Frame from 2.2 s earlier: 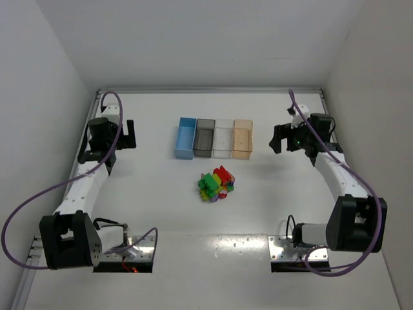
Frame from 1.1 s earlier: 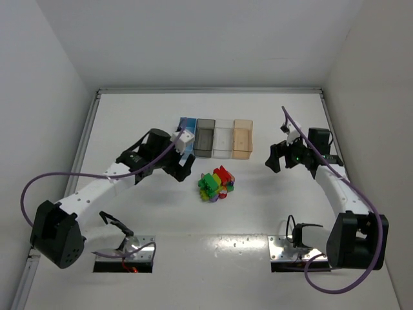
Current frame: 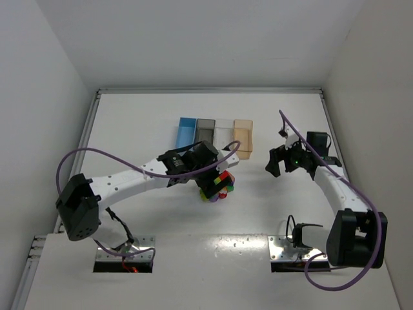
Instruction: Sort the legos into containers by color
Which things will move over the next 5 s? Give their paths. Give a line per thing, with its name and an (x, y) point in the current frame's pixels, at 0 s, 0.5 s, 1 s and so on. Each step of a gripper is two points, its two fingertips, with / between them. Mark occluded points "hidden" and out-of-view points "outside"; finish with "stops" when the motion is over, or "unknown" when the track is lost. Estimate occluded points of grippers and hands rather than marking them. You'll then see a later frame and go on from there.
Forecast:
green-lime-red lego stack: (217, 179) hidden hidden (204, 162) stops
lime-red-green-purple lego stack: (221, 180) (214, 180) (207, 181) (204, 180) (203, 180) (203, 180) (202, 180) (202, 180) (206, 183) (212, 188) (213, 185)
square green lego brick: hidden hidden (190, 189) (189, 188) (188, 188) (188, 188) (186, 187) (186, 188) (190, 192) (194, 197) (195, 195)
square lime lego brick: hidden hidden (196, 185) hidden (193, 185) (193, 185) (191, 185) (192, 185) (195, 189) (199, 194) (200, 192)
robot's left gripper: (207, 171)/(218, 192) (207, 173)/(218, 193) (205, 170)/(217, 189) (196, 171)/(207, 189) (179, 169)/(191, 188) (177, 165)/(189, 182) (175, 167)/(184, 180) (179, 176)/(183, 184) (180, 180)/(184, 186) (188, 183)/(191, 191) (189, 181)/(193, 188)
robot's right gripper: (266, 168)/(282, 158) (265, 170)/(282, 161) (265, 172)/(281, 163) (265, 173)/(281, 164) (264, 174)/(279, 165) (264, 175)/(279, 166) (264, 175)/(279, 166) (264, 176)/(279, 167) (258, 179)/(271, 170) (234, 183)/(238, 174) (225, 188)/(228, 184)

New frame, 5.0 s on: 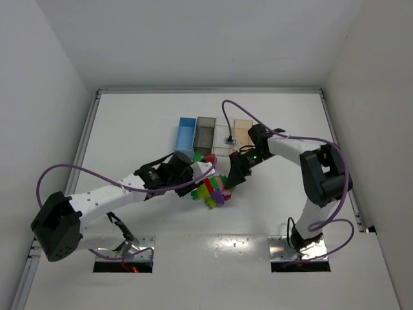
lime-red-green-purple lego stack: (213, 185) (214, 184) (218, 179) (222, 174) (226, 179) (227, 184) (226, 187) stops
rounded purple lego brick: hidden hidden hidden (198, 187) (194, 186) (195, 183) (199, 182) hidden hidden hidden (217, 165)
square green lego brick: (195, 195) (197, 195) (202, 190) (207, 185) (211, 188) (211, 192) (209, 189) stops
square lime lego brick: (200, 192) (202, 192) (207, 187) (212, 182) (216, 185) stops
robot's left gripper: (189, 181)/(193, 188) (191, 181)/(195, 189) (192, 180)/(196, 187) (187, 183)/(191, 191) (186, 182)/(190, 188) (185, 181)/(189, 188) (190, 178)/(193, 185) (198, 181)/(200, 189) (204, 178)/(206, 186) stops
robot's right gripper: (225, 188)/(228, 184) (222, 187)/(223, 186) (225, 183)/(226, 182) (233, 173)/(234, 172) (234, 175)/(235, 174) (237, 187)/(239, 185) (234, 187)/(239, 184) (222, 172)/(224, 169) (211, 179)/(213, 177) stops

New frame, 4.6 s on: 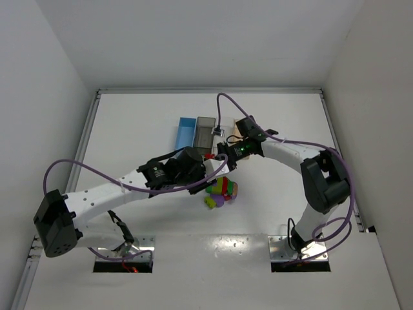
rounded purple lego brick: hidden (217, 165) (226, 157) (232, 153) (228, 144) (216, 138) (205, 136) hidden (205, 138) stops
robot's left gripper: (205, 178)/(208, 186) (204, 178)/(206, 186) (182, 158)/(187, 164) (182, 138)/(188, 141) (180, 138)/(191, 143) (156, 114)/(176, 122) (146, 127)/(167, 134) (152, 136)/(171, 147) (192, 172)/(195, 194) (206, 180)/(204, 198) (211, 177)/(209, 195)
robot's right gripper: (209, 178)/(210, 178) (214, 173)/(214, 173) (226, 159)/(227, 159) (230, 153)/(232, 151) (230, 152)/(233, 151) (211, 128)/(215, 127) (204, 138)/(208, 137) (198, 136)/(208, 133) (242, 136)/(255, 128) (253, 163)/(265, 157) (256, 159)/(268, 154)

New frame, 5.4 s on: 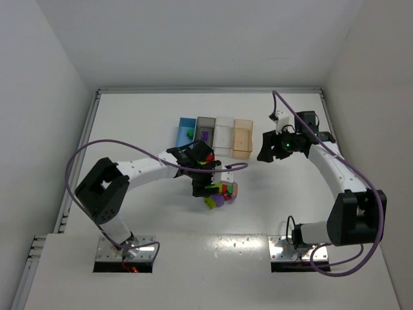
lime-red-green-purple lego stack: (226, 187) (227, 186) (231, 185) (236, 185) (236, 185) (238, 183) (239, 179) (239, 178) (244, 171) (245, 187) (249, 180)
square lime lego brick: (215, 188) (216, 187) (219, 187) (224, 187) (224, 187) hidden hidden hidden hidden hidden hidden
robot's left gripper: (211, 180)/(209, 197) (213, 182)/(212, 190) (215, 181)/(215, 189) (219, 179)/(219, 187) (218, 181)/(219, 190) (220, 181)/(220, 189) (221, 175)/(222, 183) (219, 175)/(220, 184) (207, 180)/(208, 188) (206, 169)/(208, 177) (206, 169)/(209, 177)
robot's right gripper: (258, 158)/(269, 154) (259, 159)/(270, 155) (244, 164)/(249, 166) (239, 171)/(240, 174) (235, 175)/(236, 178) (236, 173)/(236, 177) (237, 173)/(238, 176) (237, 174)/(237, 175) (244, 169)/(244, 170) (244, 189)/(245, 190) (249, 176)/(253, 174)

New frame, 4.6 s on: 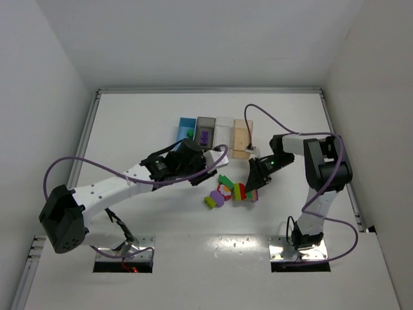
lime-red-green-purple lego stack: (246, 193) (250, 175) (249, 188) stops
robot's left gripper: (206, 169)/(209, 176) (206, 169)/(209, 177) (205, 170)/(208, 178) (208, 172)/(210, 180) (211, 175)/(214, 183) (217, 173)/(219, 182) (209, 177)/(212, 185) (187, 135)/(192, 140) (183, 133)/(190, 136) (180, 128)/(193, 134) (157, 107)/(179, 115)
robot's right gripper: (245, 192)/(247, 192) (249, 172)/(254, 170) (241, 184)/(252, 174) (225, 180)/(227, 177) (221, 178)/(221, 179) (219, 179)/(219, 179) (224, 173)/(224, 174) (236, 165)/(238, 164) (241, 152)/(245, 149) (239, 147)/(243, 145) (223, 139)/(228, 137)

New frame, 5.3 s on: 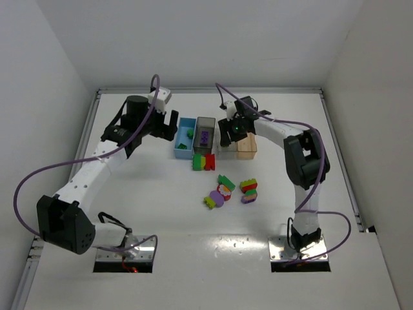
lego stack with flower piece: (220, 193) (220, 193) (220, 193) (220, 193) (220, 193) (220, 193) (220, 193) (220, 193) (222, 192) (225, 190) (228, 188)
robot's left gripper: (156, 120)/(177, 129) (171, 134)/(187, 149) (204, 174)/(211, 192) (206, 183)/(218, 199) (212, 187)/(225, 202) (214, 190)/(227, 206) (214, 191)/(223, 202) (214, 193)/(220, 209) (216, 195)/(221, 211) (221, 191)/(226, 208) (216, 191)/(221, 207)
robot's right gripper: (221, 144)/(230, 140) (221, 134)/(232, 128) (263, 162)/(276, 155) (269, 166)/(282, 159) (273, 165)/(286, 158) (275, 165)/(288, 159) (273, 167)/(285, 162) (246, 176)/(252, 175) (236, 183)/(238, 182) (233, 186)/(233, 185) (238, 181)/(238, 181)

